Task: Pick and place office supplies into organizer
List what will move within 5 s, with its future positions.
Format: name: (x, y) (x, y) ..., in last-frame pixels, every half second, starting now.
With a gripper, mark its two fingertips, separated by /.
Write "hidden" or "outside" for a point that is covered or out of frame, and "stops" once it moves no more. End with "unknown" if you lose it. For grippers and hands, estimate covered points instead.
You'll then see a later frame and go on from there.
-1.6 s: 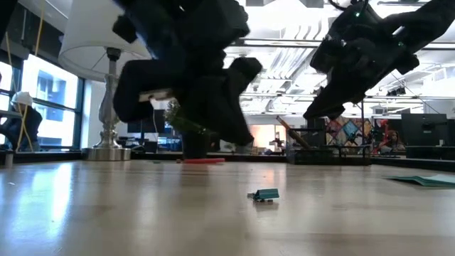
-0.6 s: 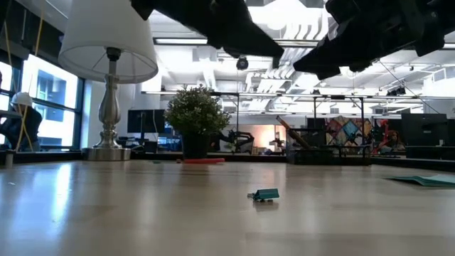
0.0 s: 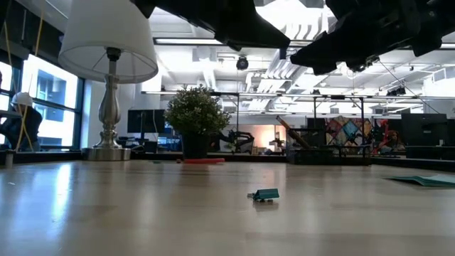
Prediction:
dark binder clip: (283, 53) (285, 74) (287, 95) (289, 116) (312, 135) (315, 134) hidden hidden hidden hidden hidden
robot's left gripper: (289, 44)/(289, 44) (289, 44)/(289, 44) (291, 40)/(291, 40) (273, 68)/(274, 67) (268, 76)/(269, 76) (273, 71)/(274, 70) (267, 68)/(266, 66) (244, 47)/(237, 46) (260, 117)/(251, 120) (292, 168)/(262, 179) (286, 200)/(258, 209)
robot's right gripper: (299, 56)/(292, 60) (295, 53)/(291, 56) (293, 59)/(292, 59) (293, 112)/(293, 112) (310, 128)/(310, 128) (317, 130)/(317, 130) (311, 128)/(316, 130) (308, 130)/(309, 135) (324, 124)/(320, 133) (333, 128)/(328, 136) (339, 130)/(333, 137)

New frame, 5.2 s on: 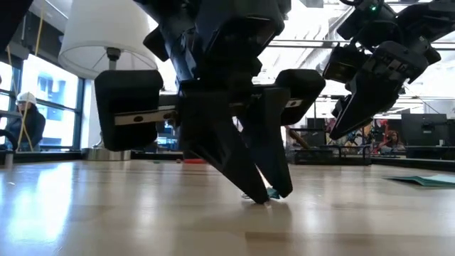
teal binder clip: (264, 195) (262, 194) (245, 188) (247, 188) (247, 188) (247, 188) hidden hidden hidden (155, 169) (149, 169)
robot's left gripper: (282, 202)/(264, 209) (281, 199)/(281, 199) (261, 178)/(261, 178) (245, 152)/(228, 153) (265, 174)/(231, 179) (268, 190)/(233, 196) (251, 201)/(241, 203) (259, 171)/(252, 173) (268, 117)/(268, 117) (207, 131)/(207, 131) (162, 139)/(162, 139)
robot's right gripper: (339, 131)/(333, 138) (336, 131)/(331, 138) (336, 131)/(331, 138) (337, 131)/(331, 138) (338, 133)/(332, 139) (338, 133)/(332, 139) (337, 133)/(332, 139) (339, 132)/(333, 139) (319, 89)/(311, 101) (303, 141)/(298, 148) (291, 136)/(285, 143)

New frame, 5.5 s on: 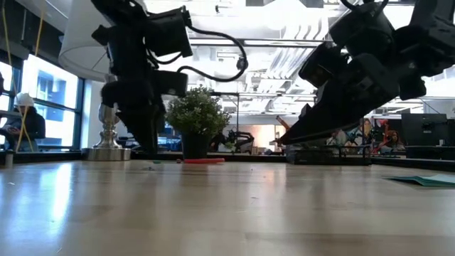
teal binder clip: (149, 169) (149, 169) (149, 169) (149, 169) (149, 169) hidden hidden (210, 111) (226, 85) stops
robot's left gripper: (156, 154)/(153, 155) (152, 159)/(150, 161) (157, 171)/(155, 172) (153, 172)/(151, 174) (144, 174)/(143, 176) (149, 174)/(149, 174) (172, 156)/(172, 156) (216, 103)/(215, 100) (227, 87)/(226, 83) stops
robot's right gripper: (288, 136)/(282, 142) (288, 137)/(282, 142) (289, 139)/(283, 145) (291, 142)/(285, 147) (291, 142)/(285, 147) (291, 142)/(285, 147) (291, 142)/(285, 147) (261, 90)/(255, 86) (237, 84)/(231, 77) stops

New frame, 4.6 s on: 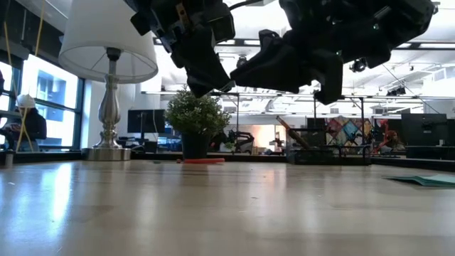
teal binder clip: (227, 85) (227, 85) (228, 82) (239, 106) (256, 115) (284, 120) hidden hidden hidden hidden hidden
robot's left gripper: (228, 87)/(227, 84) (228, 87)/(227, 84) (232, 81)/(231, 78) (230, 103)/(230, 101) (230, 92)/(231, 92) (245, 81)/(246, 80) (244, 67)/(244, 65) (229, 49)/(229, 49) (214, 78)/(214, 77) (206, 89)/(206, 88) (218, 59)/(218, 58)
robot's right gripper: (236, 82)/(233, 78) (235, 83)/(233, 80) (234, 81)/(233, 79) (241, 105)/(241, 105) (257, 111)/(257, 111) (291, 121)/(291, 121) (309, 139)/(309, 139) (313, 145)/(314, 145) (307, 141)/(314, 142) (292, 103)/(296, 106) (278, 86)/(281, 91)

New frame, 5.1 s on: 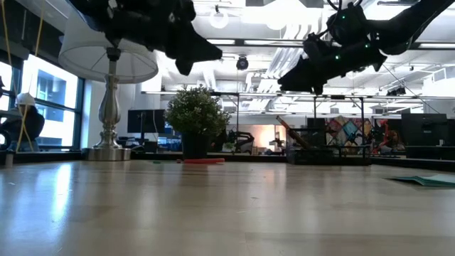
green binder clip: (156, 162) (156, 162) (156, 162) (156, 162) (156, 162) (156, 162) (156, 162) (156, 162) (159, 163) (165, 163) (171, 164)
robot's left gripper: (221, 56)/(221, 55) (227, 43)/(227, 42) (212, 83)/(212, 83) (175, 127)/(176, 127) (157, 146)/(166, 143) (155, 152)/(165, 151) (150, 161)/(160, 162) (154, 162)/(161, 163) (159, 163)/(159, 163) (174, 157)/(174, 157) (188, 115)/(188, 115)
robot's right gripper: (277, 84)/(280, 89) (277, 88)/(279, 92) (271, 57)/(274, 60) (268, 61)/(271, 63) (267, 47)/(270, 48) (270, 57)/(273, 57) (270, 57)/(273, 58) (270, 58)/(273, 58) (270, 58)/(273, 59) (274, 65)/(276, 65) (277, 73)/(280, 74)

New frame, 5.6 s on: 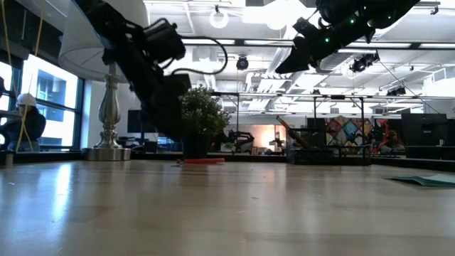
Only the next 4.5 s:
green binder clip: (178, 165) (178, 165) (178, 165) (175, 165) (175, 163) (187, 150) (205, 112) (223, 74) (225, 71) (223, 77)
robot's left gripper: (179, 140)/(185, 139) (180, 157)/(185, 158) (179, 165)/(183, 165) (174, 167)/(179, 168) (175, 168)/(178, 168) (191, 145)/(193, 144) (229, 69)/(229, 68) (228, 59)/(229, 61) (221, 73)/(222, 75) (221, 74)/(221, 77)
robot's right gripper: (276, 73)/(279, 73) (276, 73)/(279, 74) (276, 73)/(279, 74) (276, 73)/(279, 74) (276, 73)/(279, 74) (273, 70)/(275, 73) (249, 59)/(249, 66) (239, 63)/(240, 70) (236, 62)/(239, 69) (225, 75)/(228, 82)

